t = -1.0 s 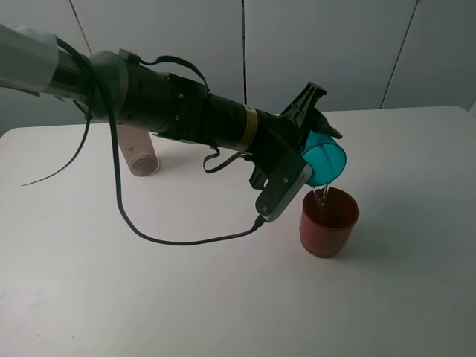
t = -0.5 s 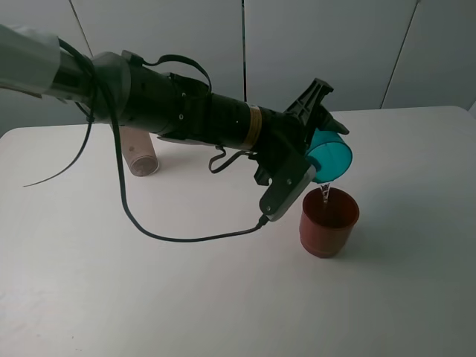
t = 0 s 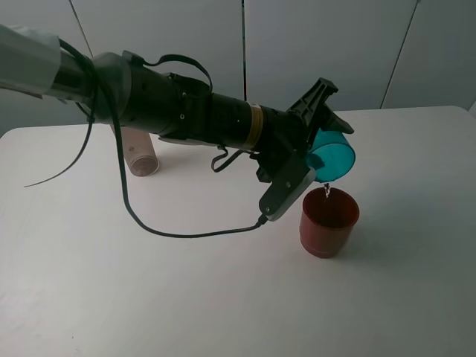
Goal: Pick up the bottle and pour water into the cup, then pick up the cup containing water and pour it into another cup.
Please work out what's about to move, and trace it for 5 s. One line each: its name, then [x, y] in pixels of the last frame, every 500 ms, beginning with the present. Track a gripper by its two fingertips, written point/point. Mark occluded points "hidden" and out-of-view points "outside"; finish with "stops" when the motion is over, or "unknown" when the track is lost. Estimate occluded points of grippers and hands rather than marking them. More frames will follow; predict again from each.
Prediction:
teal translucent cup: [330, 154] [331, 155] [332, 157] [337, 154] [334, 112] [258, 77] [242, 134] [238, 152] [237, 158] stops
black robot gripper: [324, 165]/[353, 132] [324, 162]/[357, 134] [326, 163]/[363, 137] [330, 166]/[361, 131] [340, 142]/[336, 91] [283, 93]/[265, 64] [266, 145]/[252, 122] [262, 163]/[248, 141] [260, 168]/[246, 147] [259, 155]/[245, 135] [253, 84]/[239, 74]

